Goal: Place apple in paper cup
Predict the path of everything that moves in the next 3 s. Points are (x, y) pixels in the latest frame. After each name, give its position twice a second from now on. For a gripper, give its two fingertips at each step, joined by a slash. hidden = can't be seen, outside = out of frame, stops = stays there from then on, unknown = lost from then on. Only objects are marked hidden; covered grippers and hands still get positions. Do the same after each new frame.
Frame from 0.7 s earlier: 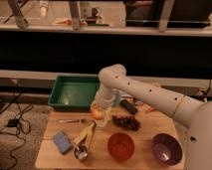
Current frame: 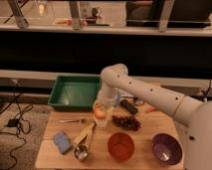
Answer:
red-yellow apple: (100, 112) (101, 112) (101, 115) (101, 117) stops
robot's right gripper: (102, 116)/(98, 113) (108, 120)/(94, 108) (111, 122)/(92, 108) (109, 123)/(90, 109) (107, 124)/(87, 109) stops

